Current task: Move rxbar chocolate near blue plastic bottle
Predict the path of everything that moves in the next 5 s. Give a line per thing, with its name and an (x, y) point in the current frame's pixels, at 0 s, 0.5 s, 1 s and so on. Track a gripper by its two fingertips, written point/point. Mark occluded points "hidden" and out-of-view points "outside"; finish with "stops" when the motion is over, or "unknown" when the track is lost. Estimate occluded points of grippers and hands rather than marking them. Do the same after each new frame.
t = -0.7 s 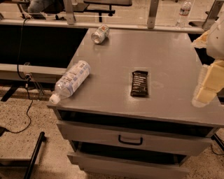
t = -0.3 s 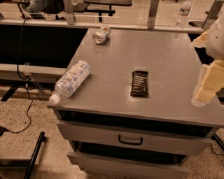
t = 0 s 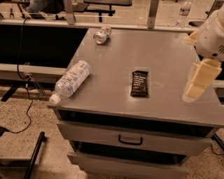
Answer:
black rxbar chocolate bar: (140, 84) (140, 84) (140, 84) (140, 84) (140, 84) (140, 84) (140, 84) (140, 84) (139, 84) (138, 81) (139, 79)
robot gripper: (187, 99)/(183, 41) (166, 94)/(159, 45) (154, 93)/(144, 50) (147, 96)/(136, 57) (142, 101)/(132, 65) (140, 104)/(132, 68) (142, 102)/(137, 67) (143, 100)/(140, 67) (141, 98)/(137, 71) (139, 91)/(136, 75) (139, 88)/(136, 73)

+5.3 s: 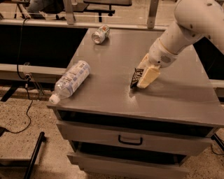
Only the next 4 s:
black rxbar chocolate bar: (139, 77) (137, 64) (126, 63) (115, 65) (109, 67) (104, 68) (101, 69) (103, 74) (103, 74)
robot gripper: (139, 86)/(136, 72) (136, 73)/(134, 59) (126, 71)/(124, 58) (115, 73)/(113, 60) (110, 74)/(107, 61) (105, 76)/(102, 63) (102, 77)/(99, 64) (104, 80)/(101, 58) (111, 83)/(105, 49)

